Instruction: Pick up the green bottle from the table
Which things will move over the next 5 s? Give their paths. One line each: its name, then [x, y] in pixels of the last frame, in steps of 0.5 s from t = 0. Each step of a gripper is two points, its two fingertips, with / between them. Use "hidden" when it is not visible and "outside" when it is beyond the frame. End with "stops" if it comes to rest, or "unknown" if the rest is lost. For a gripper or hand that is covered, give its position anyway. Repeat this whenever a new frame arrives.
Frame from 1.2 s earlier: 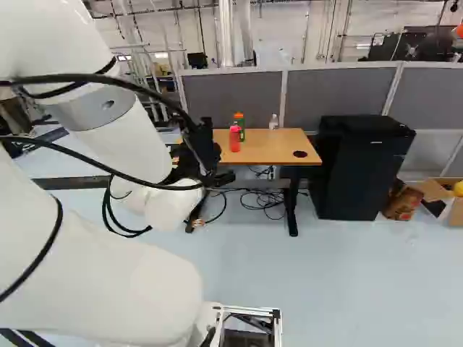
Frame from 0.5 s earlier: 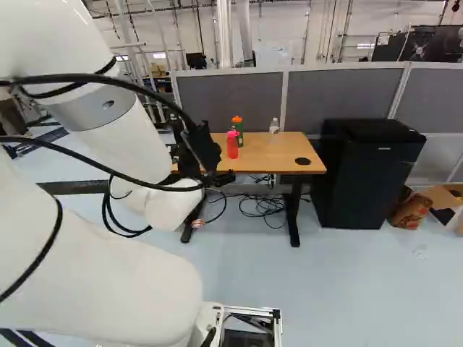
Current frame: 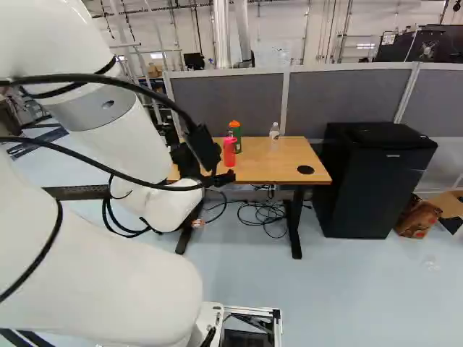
green bottle with orange cap: [235, 137] [232, 144] [227, 151] stops
black robot gripper: [233, 174]/[187, 166] [233, 174]/[187, 166] [233, 174]/[187, 166] [233, 171]/[187, 163] [234, 161]/[190, 153] [235, 147]/[195, 141] [236, 147]/[198, 141] [238, 146]/[202, 140] [239, 140]/[206, 135] [242, 141]/[211, 136] [245, 147]/[215, 142]

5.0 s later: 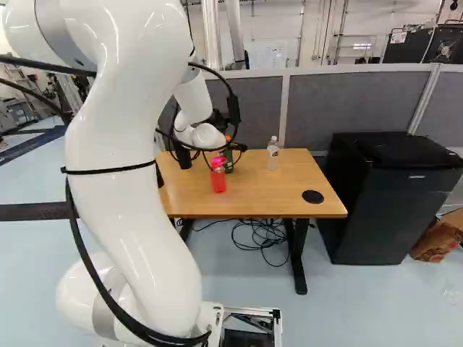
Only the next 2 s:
green bottle with orange cap: [226, 154] [227, 154] [229, 152] [228, 146] [227, 139]
black robot gripper: [245, 147]/[215, 142] [240, 148]/[219, 144] [237, 146]/[221, 143] [236, 141]/[221, 137] [235, 134]/[219, 131]

